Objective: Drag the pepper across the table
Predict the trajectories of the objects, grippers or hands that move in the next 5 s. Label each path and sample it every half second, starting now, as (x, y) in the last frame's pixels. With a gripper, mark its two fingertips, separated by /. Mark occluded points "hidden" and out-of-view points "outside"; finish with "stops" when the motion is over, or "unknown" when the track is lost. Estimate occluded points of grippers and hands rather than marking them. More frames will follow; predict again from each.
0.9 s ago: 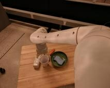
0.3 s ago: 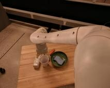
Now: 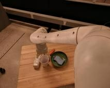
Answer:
robot's right gripper: (38, 58)/(49, 57) (38, 58)/(49, 57) (38, 58)/(49, 56) (38, 54)/(48, 53) (41, 45)/(51, 43) (44, 44)/(53, 44) (50, 46)/(58, 46) (49, 47)/(58, 47) (50, 46)/(58, 45) (50, 47)/(57, 47) (49, 49)/(57, 49)

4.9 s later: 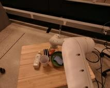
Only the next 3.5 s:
orange-red pepper: (52, 52) (52, 52) (53, 52) (55, 52) hidden hidden hidden hidden
green bowl: (59, 59) (59, 59) (59, 59) (60, 60) (62, 61) stops
blue-grey sponge: (59, 60) (59, 60) (59, 60) (60, 61) (61, 62) stops
robot's right gripper: (49, 49)/(57, 49) (51, 50)/(55, 50) (54, 50)/(55, 50) (56, 49)/(57, 49) (61, 48)/(62, 48) (69, 46)/(69, 46) (68, 46)/(71, 46) (65, 46)/(74, 46)

